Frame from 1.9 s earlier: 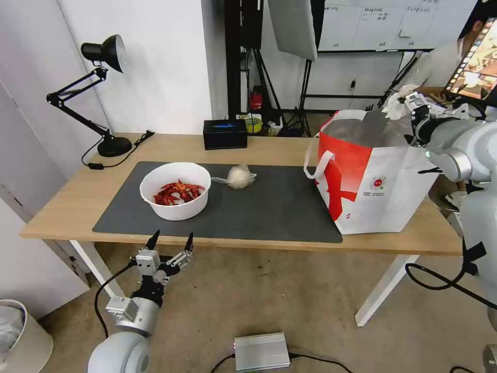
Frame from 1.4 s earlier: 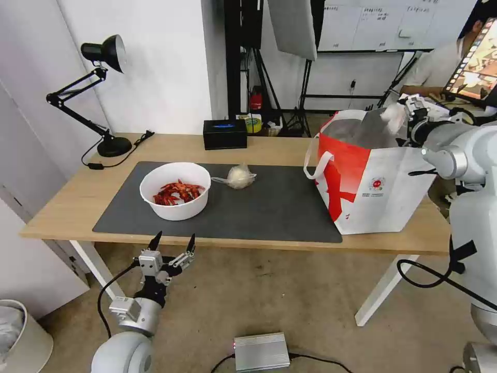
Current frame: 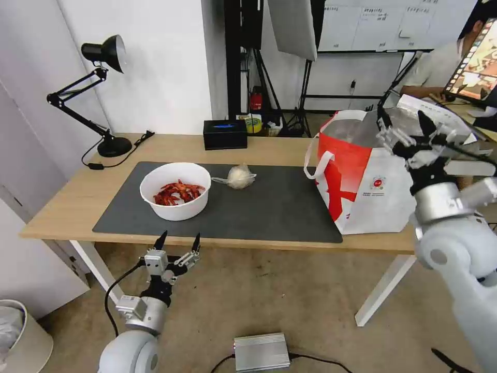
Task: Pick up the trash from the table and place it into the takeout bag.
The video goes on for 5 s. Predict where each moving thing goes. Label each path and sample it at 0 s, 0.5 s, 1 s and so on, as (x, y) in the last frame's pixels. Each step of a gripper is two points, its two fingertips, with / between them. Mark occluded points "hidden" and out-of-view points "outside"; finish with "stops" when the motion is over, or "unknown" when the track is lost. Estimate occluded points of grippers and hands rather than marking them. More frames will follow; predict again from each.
robot's left gripper: (166, 233)/(200, 235) (161, 231)/(195, 233) (162, 233)/(197, 234) (164, 235)/(199, 236) (165, 237)/(200, 239) (164, 237)/(199, 238) (159, 238)/(194, 239) (158, 242)/(192, 242) (151, 244)/(186, 242) stops
robot's right gripper: (418, 116)/(379, 112) (408, 169)/(368, 168) (387, 215)/(349, 213) (367, 236)/(330, 236) (358, 239)/(322, 240) (347, 234)/(312, 237) (321, 217)/(289, 222) (304, 181)/(275, 185) (279, 157)/(252, 161) (267, 145)/(240, 148) (255, 154)/(229, 156)

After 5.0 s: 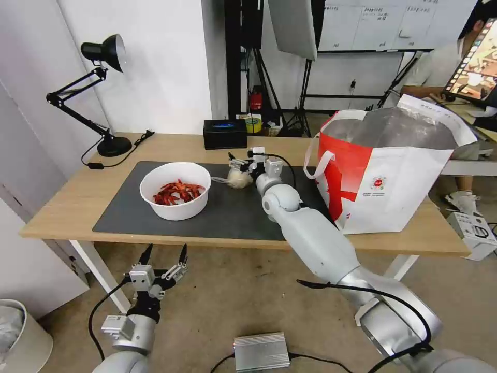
bun in clear plastic bag: (239, 177) (239, 177) (238, 176) (241, 173) (243, 171) (251, 162) (264, 152) (286, 155) (322, 147) (382, 111) (418, 92)
robot's left gripper: (151, 247)/(186, 246) (151, 248)/(187, 248) (152, 248)/(187, 247) (152, 248)/(187, 248) (150, 249)/(186, 249) (151, 249)/(186, 248) (150, 247)/(186, 247) (153, 248)/(189, 248) (163, 251)/(198, 252) (168, 254)/(203, 255) (168, 252)/(202, 254)
robot's right gripper: (255, 154)/(229, 156) (253, 165)/(228, 167) (251, 175)/(227, 177) (252, 176)/(233, 178) (247, 178)/(241, 178) (248, 170)/(248, 170) (260, 158)/(259, 158) (280, 167)/(280, 167) (311, 160)/(311, 160) (373, 114)/(373, 114) (410, 93)/(410, 93)

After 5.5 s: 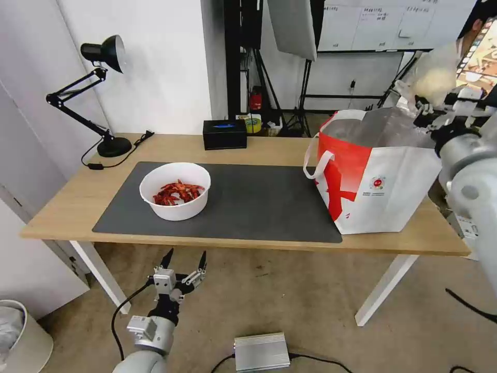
bun in clear plastic bag: (433, 86) (412, 97) (398, 116) hidden hidden hidden hidden hidden hidden hidden hidden
robot's left gripper: (172, 251)/(205, 253) (169, 250)/(203, 252) (167, 248)/(201, 250) (167, 248)/(201, 249) (166, 246)/(200, 247) (165, 246)/(199, 247) (169, 245)/(203, 247) (166, 243)/(201, 245) (164, 239)/(199, 241) (159, 237)/(194, 239) (159, 236)/(194, 237)
robot's right gripper: (419, 97)/(418, 97) (400, 109)/(400, 109) (388, 126)/(386, 125) (394, 129)/(376, 123) (398, 113)/(367, 104) (384, 97)/(348, 105) (374, 125)/(336, 139) (367, 182)/(330, 190) (368, 218)/(330, 220) (357, 234)/(319, 235) (340, 245)/(304, 248)

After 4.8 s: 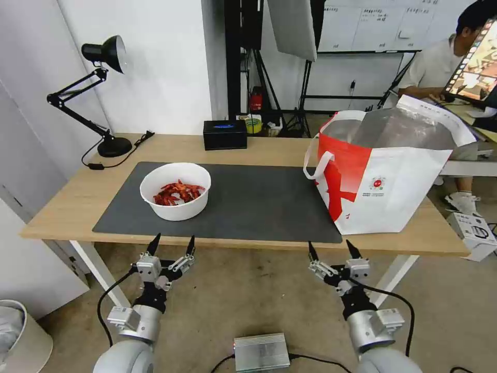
white bowl of crayfish shells: (175, 191) (175, 191) (175, 191) (175, 191) (175, 191) (175, 191) (175, 191) (175, 191) (175, 191) (177, 194) (184, 197)
robot's left gripper: (159, 236)/(194, 237) (159, 235)/(194, 237) (160, 220)/(194, 220) (146, 188)/(180, 190) (143, 164)/(175, 168) (137, 160)/(167, 163) (136, 176)/(165, 176) (137, 184)/(166, 184) (140, 185)/(165, 187) (151, 187)/(162, 188) (161, 187)/(161, 187)

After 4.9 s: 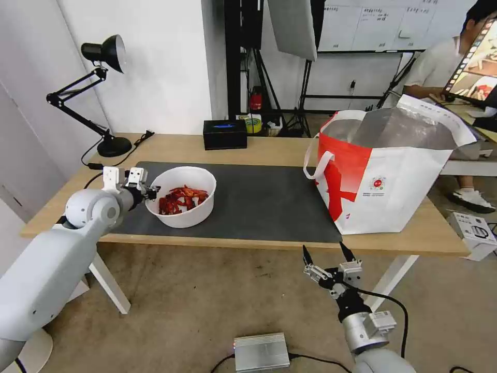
white bowl of crayfish shells: (181, 197) (197, 199) (213, 196) (241, 189) (279, 182) (327, 172) (370, 159) (409, 136) (429, 114) (415, 107) (401, 101)
robot's left gripper: (159, 187)/(160, 187) (173, 183)/(173, 183) (186, 179)/(186, 179) (209, 169)/(209, 169) (243, 159)/(243, 159) (291, 145)/(291, 145) (321, 134)/(322, 134) (355, 109)/(355, 108) (391, 84)/(391, 84) (361, 89)/(361, 89) (357, 78)/(357, 78)

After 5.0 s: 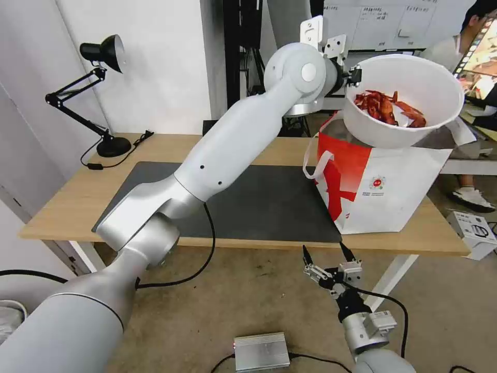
white bowl of crayfish shells: (401, 101) (398, 100) (394, 98) (395, 99) (390, 112) (380, 120) (371, 127) stops
robot's left gripper: (357, 78)/(357, 78) (352, 82)/(355, 82) (354, 71)/(357, 71) (352, 73)/(353, 73) (346, 94)/(348, 94) (335, 100)/(355, 99) (329, 104)/(369, 102) (335, 103)/(378, 102) (342, 108)/(385, 108) (345, 115)/(388, 116) (340, 121)/(382, 125)

